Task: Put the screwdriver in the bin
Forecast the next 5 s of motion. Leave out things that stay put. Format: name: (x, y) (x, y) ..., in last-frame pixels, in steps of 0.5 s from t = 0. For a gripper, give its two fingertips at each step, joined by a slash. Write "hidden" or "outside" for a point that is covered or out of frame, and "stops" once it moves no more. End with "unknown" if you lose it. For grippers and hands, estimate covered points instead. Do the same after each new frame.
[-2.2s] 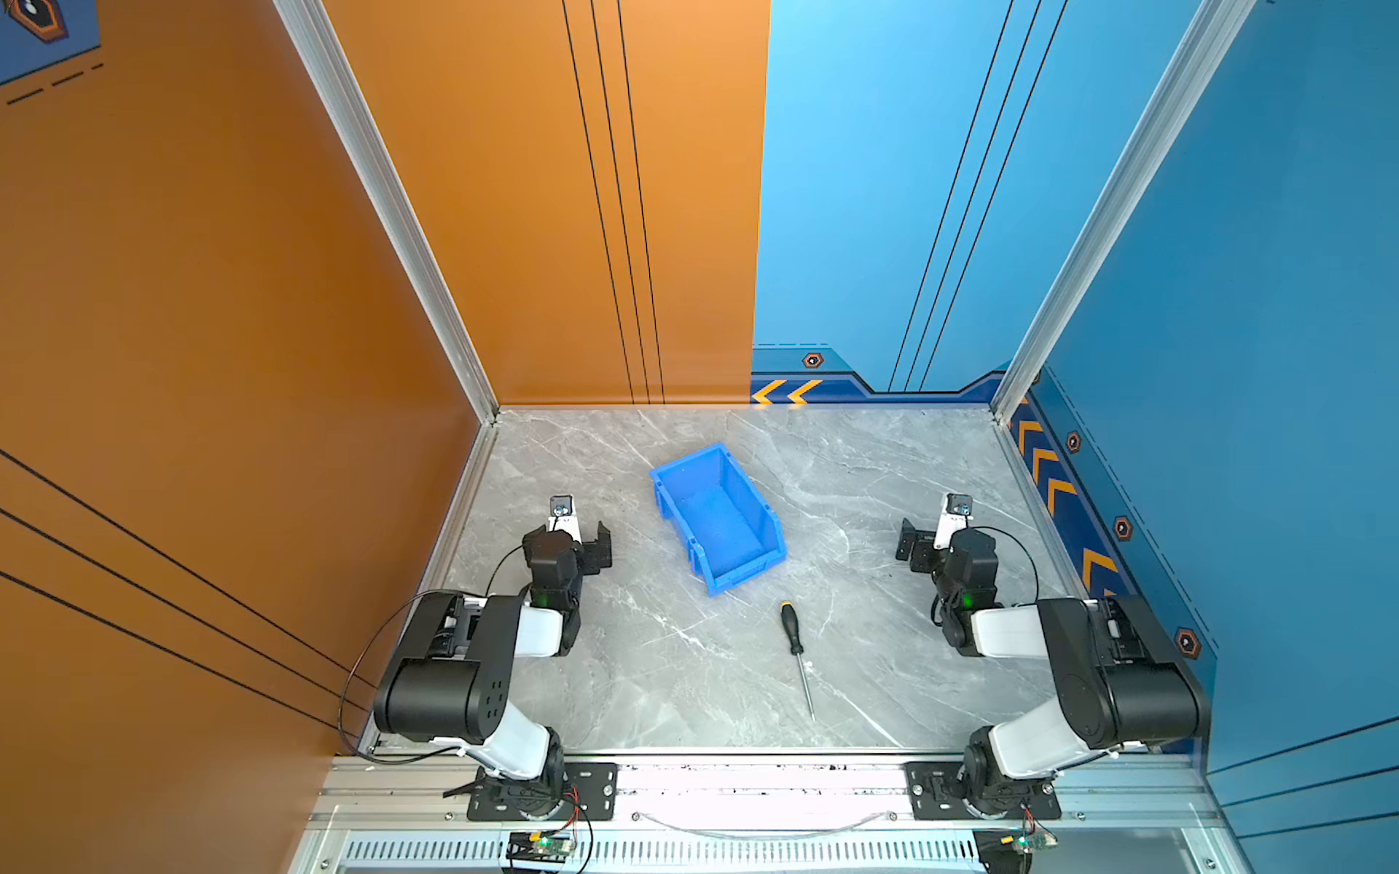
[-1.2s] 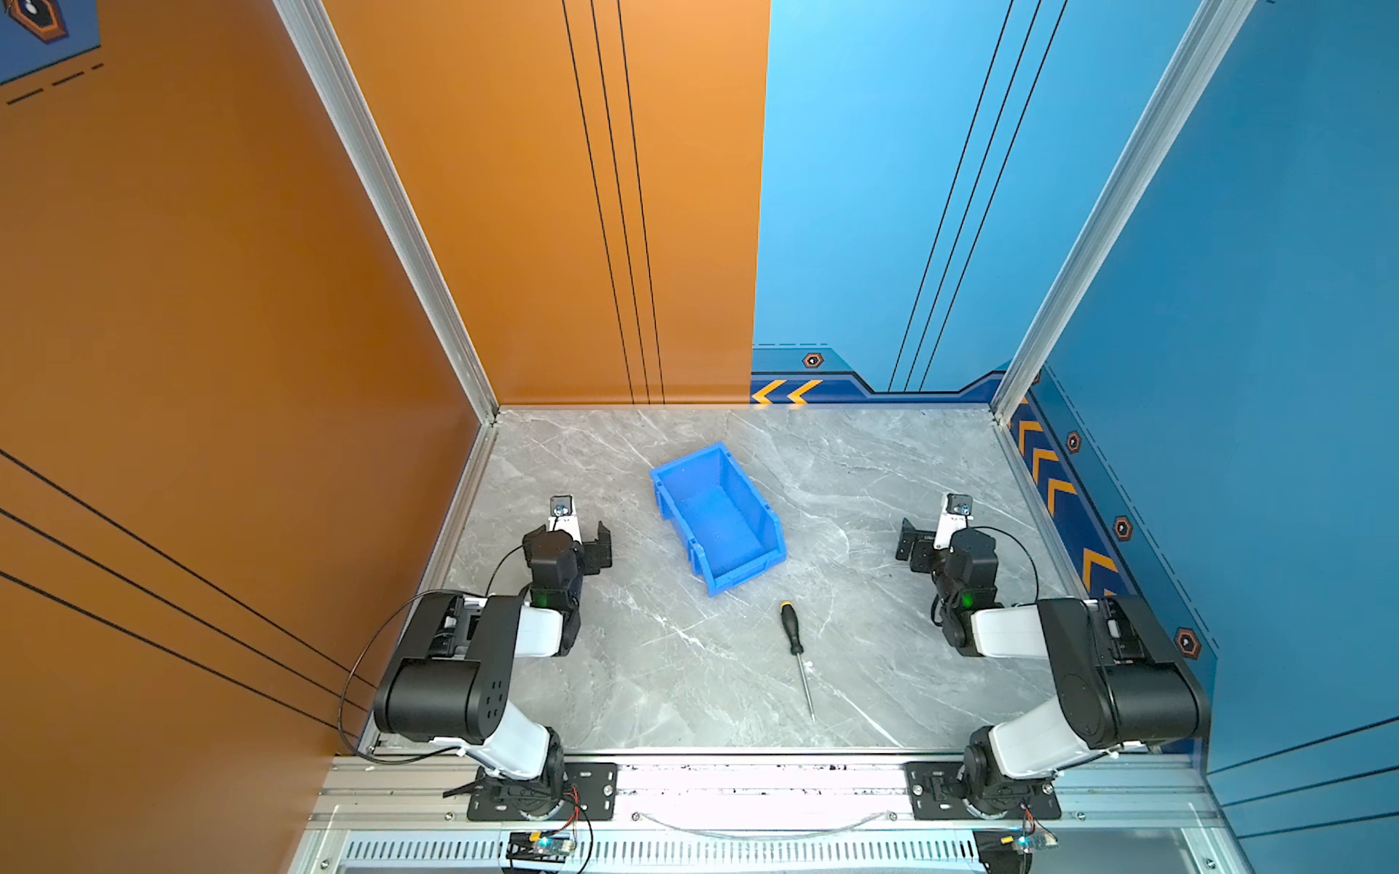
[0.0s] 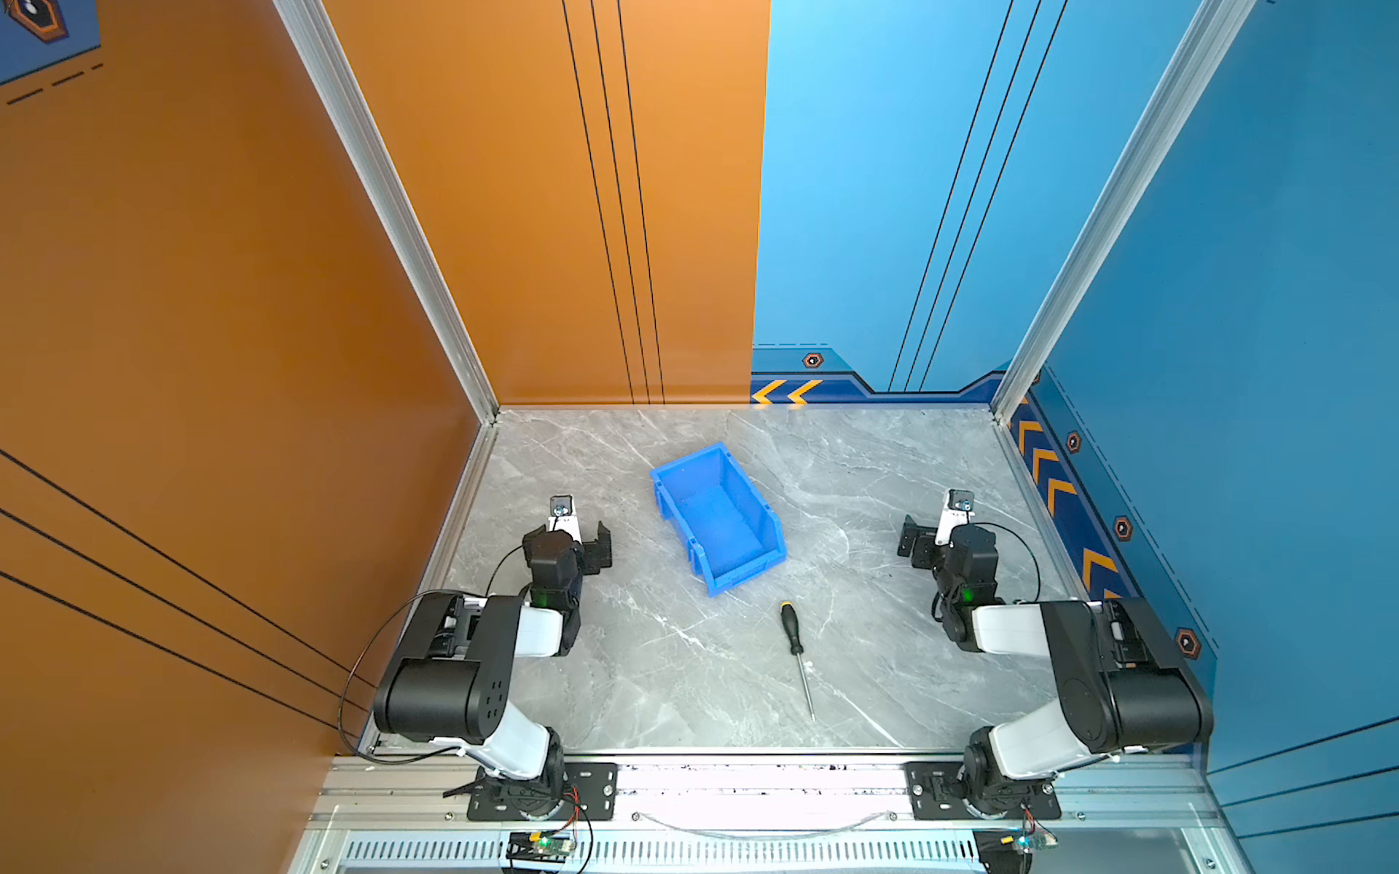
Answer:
black-handled screwdriver: (796, 651) (796, 651) (796, 651) (796, 651) (796, 651) (796, 651) (797, 652) (798, 653) (801, 653) (800, 631) (781, 576)
left gripper: (601, 520)/(538, 527) (588, 513)/(525, 522) (597, 520)/(534, 529) (605, 527)/(544, 535) (649, 567)/(586, 563) (700, 618)/(642, 594) (715, 635)/(658, 606) stops
right gripper: (907, 513)/(968, 522) (914, 507)/(975, 518) (903, 518)/(965, 528) (892, 529)/(955, 538) (821, 587)/(876, 586) (784, 614)/(828, 610) (779, 622)/(813, 617) (781, 625)/(805, 621) (786, 626)/(801, 622) (785, 602)/(800, 598) (766, 548)/(781, 544)

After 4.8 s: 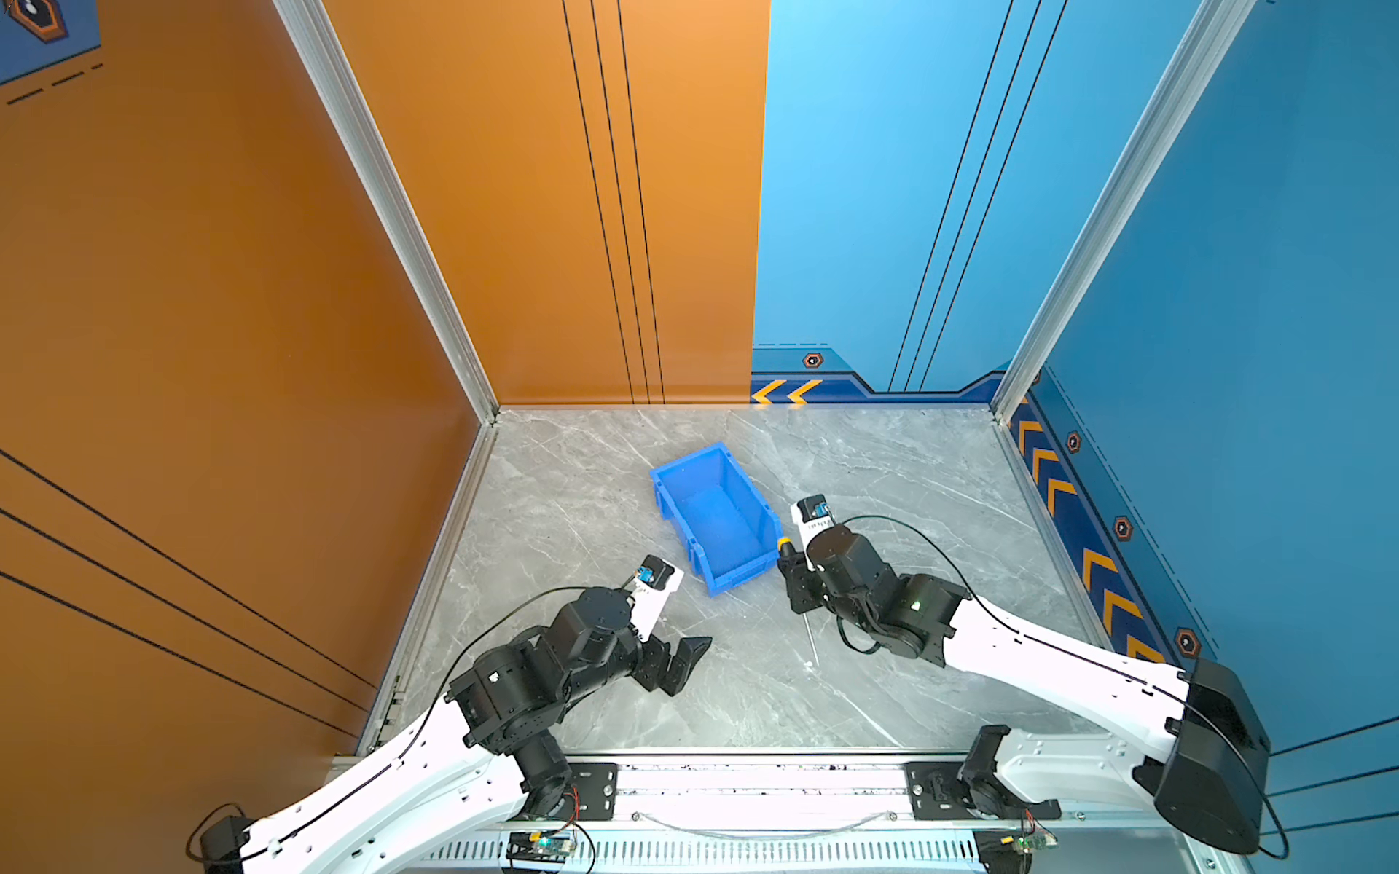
black-handled screwdriver: (798, 597) (756, 544) (715, 507) (706, 518) stops
left gripper: (713, 638)/(656, 610) (724, 636)/(667, 605) (724, 623)/(667, 597) (712, 620)/(655, 596) (708, 615)/(651, 593) (706, 609)/(647, 590) (702, 606)/(642, 587) (687, 597)/(626, 582) (662, 581)/(598, 573) (630, 573)/(562, 569) (606, 572)/(536, 572)
right gripper: (783, 568)/(798, 564) (741, 518)/(756, 513) (699, 483)/(715, 479) (689, 496)/(704, 492) (690, 507)/(706, 500) (688, 508)/(709, 499) (685, 497)/(717, 486) (695, 476)/(739, 467) (733, 496)/(788, 488) (820, 532)/(884, 527) (907, 561)/(977, 565)

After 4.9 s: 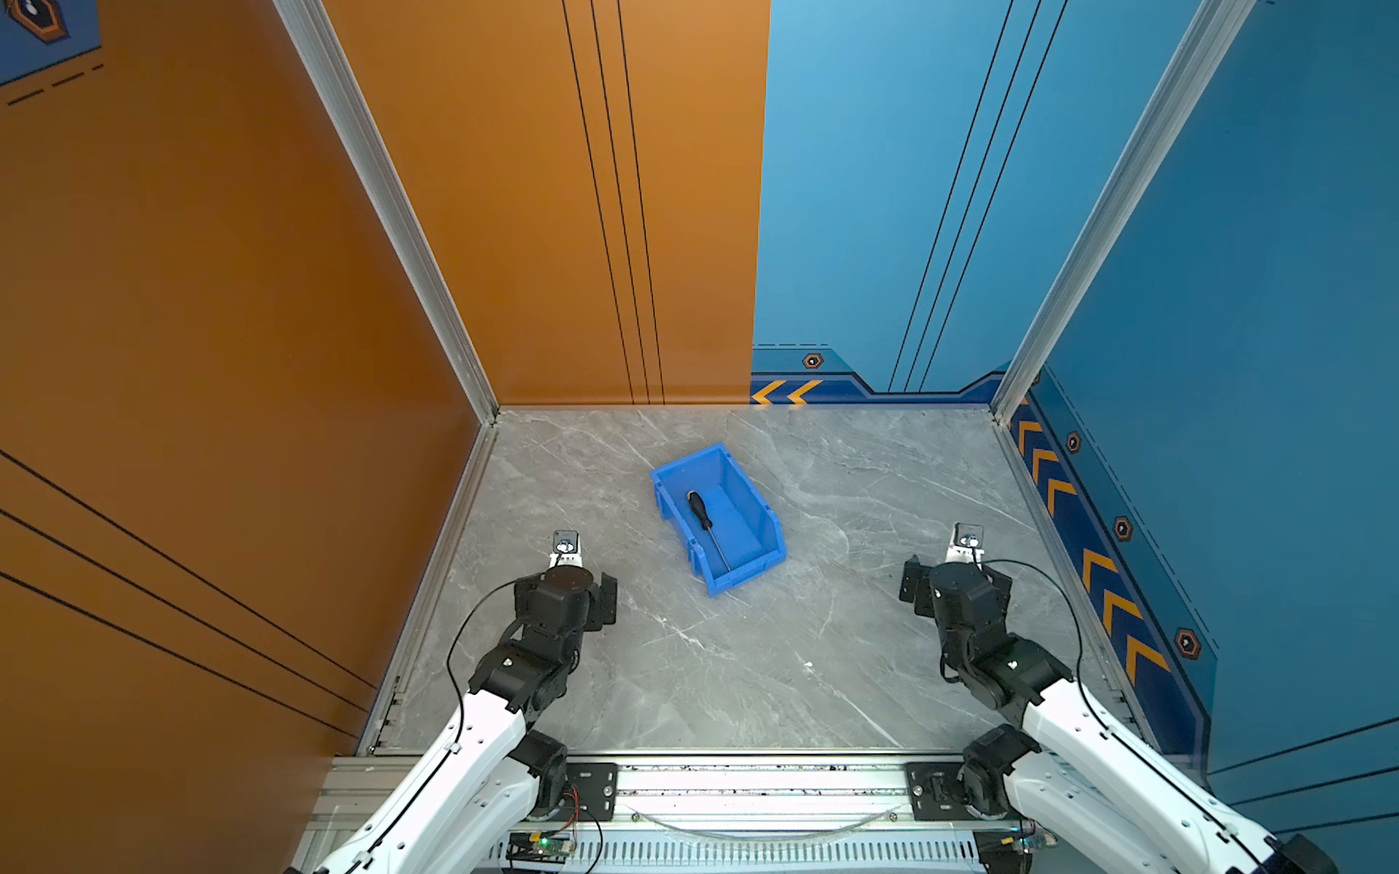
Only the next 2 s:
left gripper: (608, 575)/(538, 575) (598, 561)/(530, 564) (593, 537)/(528, 543) (598, 526)/(534, 532) (599, 517)/(536, 526)
right gripper: (907, 562)/(977, 566) (909, 557)/(977, 563) (906, 542)/(971, 550) (907, 527)/(968, 538) (912, 516)/(972, 528)

